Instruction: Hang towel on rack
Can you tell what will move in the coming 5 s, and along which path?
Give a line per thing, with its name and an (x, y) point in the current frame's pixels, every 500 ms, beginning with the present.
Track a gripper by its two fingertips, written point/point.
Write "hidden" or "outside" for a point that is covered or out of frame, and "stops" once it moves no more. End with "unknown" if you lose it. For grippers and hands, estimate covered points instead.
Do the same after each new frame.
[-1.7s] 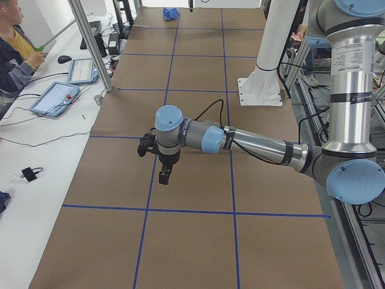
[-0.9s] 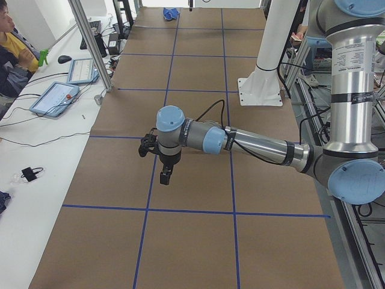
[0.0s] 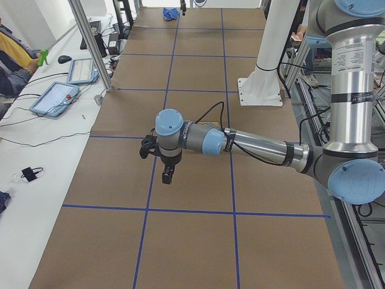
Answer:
blue and grey towel: (171, 14) (171, 14) (171, 14) (171, 14) (171, 14) (170, 14) (169, 14) (168, 15) (165, 22) (162, 29) (159, 36)
robot's left gripper: (169, 181)/(175, 162) (170, 178)/(174, 159) (169, 179)/(173, 159) (168, 178)/(172, 159) (168, 178)/(172, 159) (168, 177)/(172, 157) (168, 176)/(172, 157) (167, 174)/(171, 154) (159, 152)/(159, 133) (158, 110)/(152, 94) (167, 85)/(156, 72)
robot's right gripper: (183, 15)/(181, 9) (175, 15)/(173, 7) (170, 14)/(170, 6) (170, 15)/(170, 7) (169, 18)/(170, 10) (171, 17)/(172, 11) (172, 14)/(172, 14) (166, 7)/(166, 7) (162, 3)/(163, 3) (161, 11)/(161, 11) (160, 21)/(161, 21)

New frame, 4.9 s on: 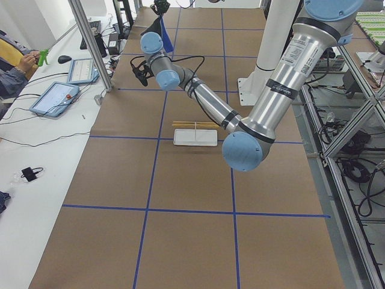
blue and grey towel: (159, 36) (156, 41) (154, 47) (156, 49) (158, 50) (159, 51) (165, 60) (176, 78) (187, 95) (193, 108) (195, 117)
robot's left gripper: (166, 88)/(156, 74) (169, 67)/(156, 58) (169, 60)/(154, 53) (170, 59)/(155, 53) (173, 59)/(159, 53) (173, 58)/(162, 53) (168, 56)/(167, 56) (171, 59)/(171, 59) (184, 75)/(184, 75) (195, 97)/(195, 97) (190, 113)/(190, 113)
robot's right gripper: (160, 20)/(160, 20) (161, 29)/(161, 29) (158, 33)/(158, 33) (161, 34)/(161, 34) (164, 37)/(164, 37) (165, 36)/(165, 36) (165, 36)/(166, 36) (165, 33)/(174, 34) (169, 28)/(178, 26) stops

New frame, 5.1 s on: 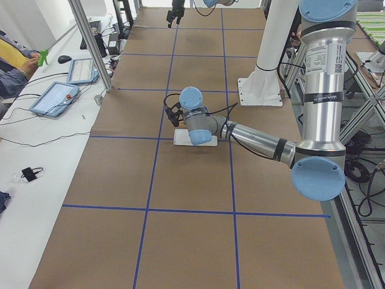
blue and grey towel: (196, 118) hidden hidden hidden (190, 128) stops
robot's left gripper: (189, 114)/(189, 114) (185, 118)/(185, 118) (185, 122)/(185, 122) (185, 126)/(185, 126) (186, 130)/(183, 126) (188, 139)/(177, 124) (169, 150)/(162, 131) (149, 186)/(152, 166) (149, 197)/(156, 177) (157, 196)/(165, 175) (162, 191)/(169, 170)
robot's right gripper: (169, 28)/(177, 24) (170, 28)/(177, 24) (174, 26)/(178, 21) (178, 19)/(181, 13) (180, 12)/(182, 6) (179, 9)/(181, 4) (180, 6)/(182, 1) (184, 4)/outside stops

